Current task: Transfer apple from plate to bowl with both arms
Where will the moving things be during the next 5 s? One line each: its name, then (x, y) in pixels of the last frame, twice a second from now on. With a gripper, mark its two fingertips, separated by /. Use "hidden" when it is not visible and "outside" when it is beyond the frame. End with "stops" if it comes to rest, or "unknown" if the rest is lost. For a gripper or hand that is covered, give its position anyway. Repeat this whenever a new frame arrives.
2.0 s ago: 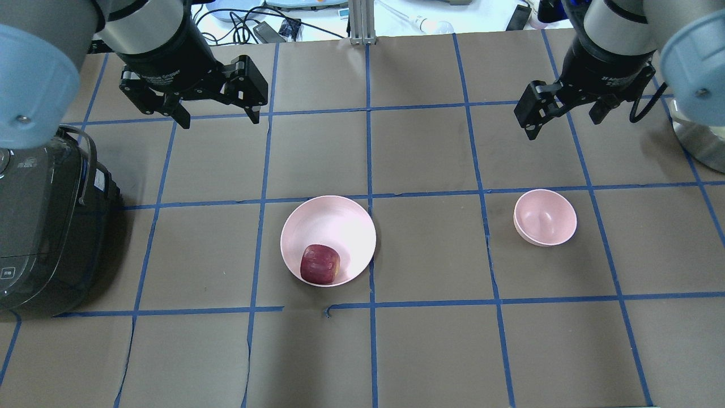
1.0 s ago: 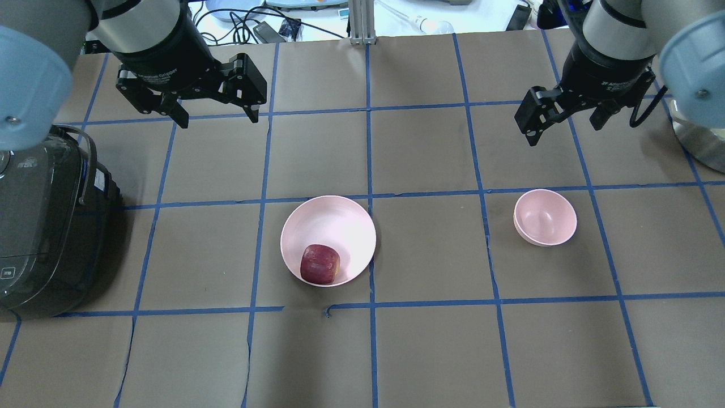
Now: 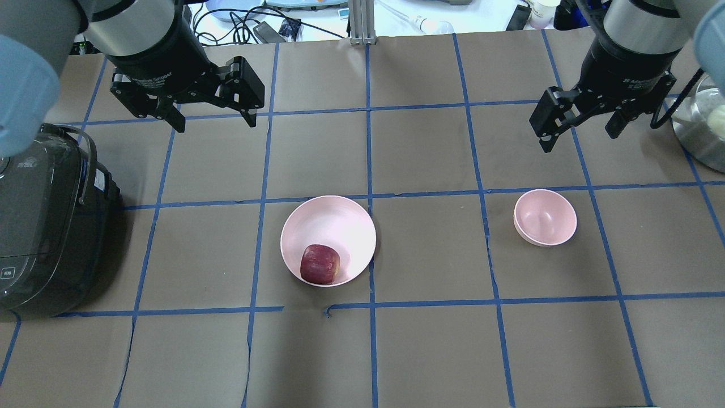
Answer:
red apple: (319, 264) (319, 264) (319, 264) (319, 264) (319, 264) (319, 264) (320, 263) (320, 261) (327, 222) (330, 186) (328, 180)
small pink bowl: (545, 218) (545, 218) (545, 218) (545, 218) (545, 218) (545, 218) (545, 218) (545, 218) (545, 218) (545, 218) (529, 204)
robot's left gripper: (186, 126)/(251, 121) (189, 134)/(253, 129) (214, 149)/(277, 147) (260, 203)/(316, 202) (285, 255)/(332, 257) (295, 260)/(339, 263) (300, 260)/(343, 263) (306, 261)/(338, 264) (311, 221)/(345, 223) (314, 185)/(350, 185) (312, 178)/(348, 177)
robot's right gripper: (546, 145)/(606, 133) (545, 151)/(605, 139) (545, 155)/(605, 143) (545, 154)/(605, 143) (569, 150)/(627, 144) (576, 151)/(628, 148) (551, 183)/(595, 180) (548, 199)/(590, 196) (553, 214)/(589, 213) (560, 216)/(575, 217) (553, 206)/(555, 206)

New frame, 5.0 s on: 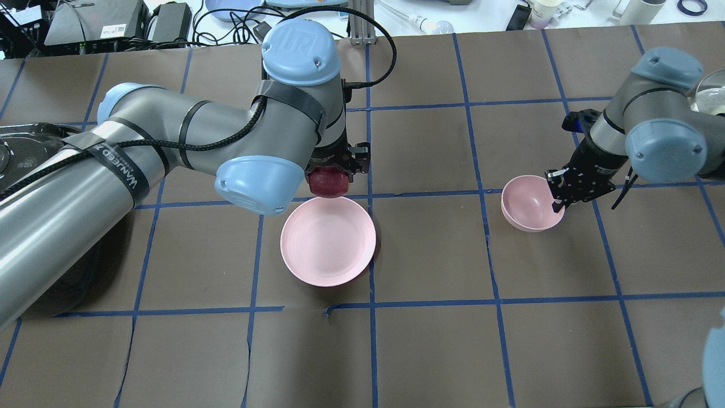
red apple: (328, 180) (328, 182) (328, 183) (329, 185) (335, 187) (356, 194) (405, 207) (430, 216) stops
small pink bowl: (532, 204) (490, 209) (448, 215) (434, 218) stops
robot's left gripper: (312, 178)/(348, 177) (311, 178)/(347, 177) (310, 181)/(347, 180) (310, 183)/(347, 182) (313, 186)/(349, 182) (346, 198)/(380, 189) (402, 214)/(434, 203) (417, 227)/(449, 216) (420, 232)/(451, 222) (416, 227)/(457, 214) (394, 201)/(439, 191)
robot's right gripper: (555, 207)/(557, 208) (496, 201)/(498, 201) (460, 218)/(462, 218) (459, 223)/(462, 223) (459, 199)/(493, 203) (493, 165)/(542, 166) (519, 140)/(572, 140) (550, 116)/(606, 117) (555, 109)/(612, 110) (557, 100)/(615, 102) (559, 88)/(618, 90)

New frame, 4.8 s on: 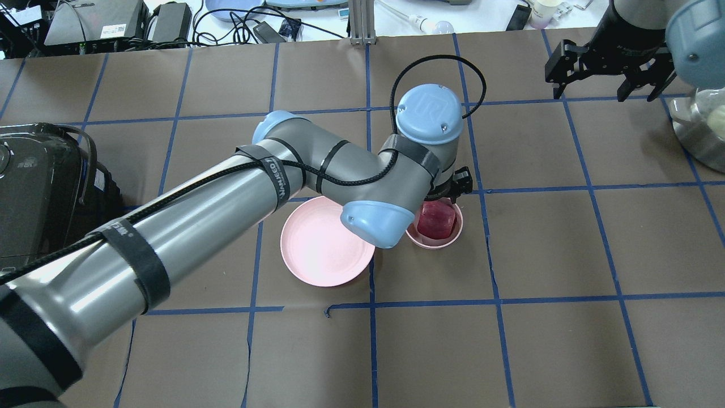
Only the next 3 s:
robot's left gripper: (406, 211)/(450, 200) (372, 193)/(424, 186) (317, 186)/(378, 183) (222, 154)/(285, 150) (183, 136)/(246, 130) (177, 125)/(238, 124) (176, 128)/(238, 127)
robot's right gripper: (558, 93)/(617, 95) (550, 86)/(610, 88) (512, 104)/(571, 103) (499, 113)/(558, 113) stops

